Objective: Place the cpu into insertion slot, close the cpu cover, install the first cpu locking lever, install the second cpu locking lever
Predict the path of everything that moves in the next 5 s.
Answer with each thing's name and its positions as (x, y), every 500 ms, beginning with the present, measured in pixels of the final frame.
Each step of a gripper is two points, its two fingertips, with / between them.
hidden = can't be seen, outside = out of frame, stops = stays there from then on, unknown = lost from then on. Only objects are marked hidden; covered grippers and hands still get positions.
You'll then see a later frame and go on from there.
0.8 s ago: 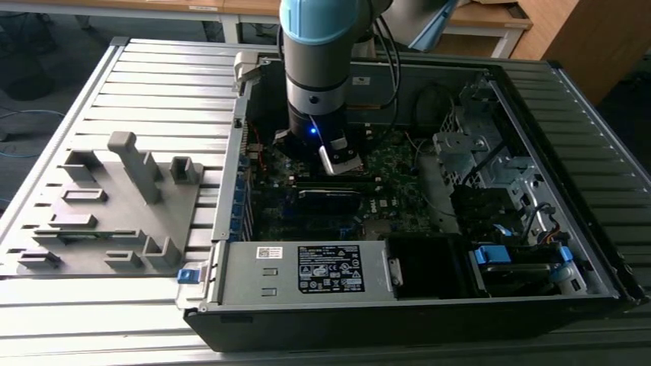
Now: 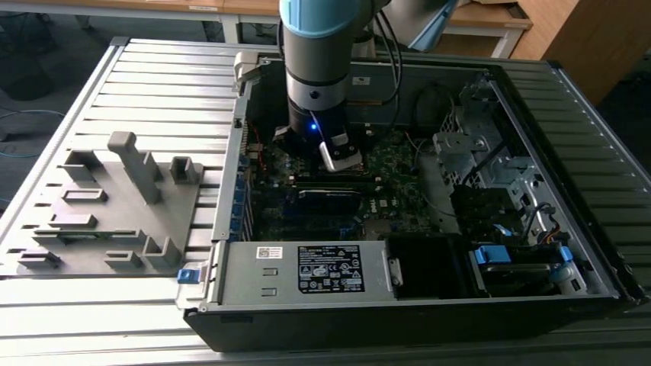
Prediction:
metal cpu socket cover: (310, 156) (312, 153) (313, 153) (313, 153) (317, 152) (320, 152) (322, 151) (323, 151) (324, 150) (324, 150) (330, 152)
gripper: (320, 173)/(319, 173) (320, 168)/(319, 168) (320, 165)/(320, 165) (320, 165)/(320, 165) (326, 165)/(326, 165) (330, 165)/(330, 165) (331, 164)/(330, 164) (330, 161)/(330, 161) (330, 158)/(329, 158) (330, 157)/(330, 157) (336, 157)/(336, 157)

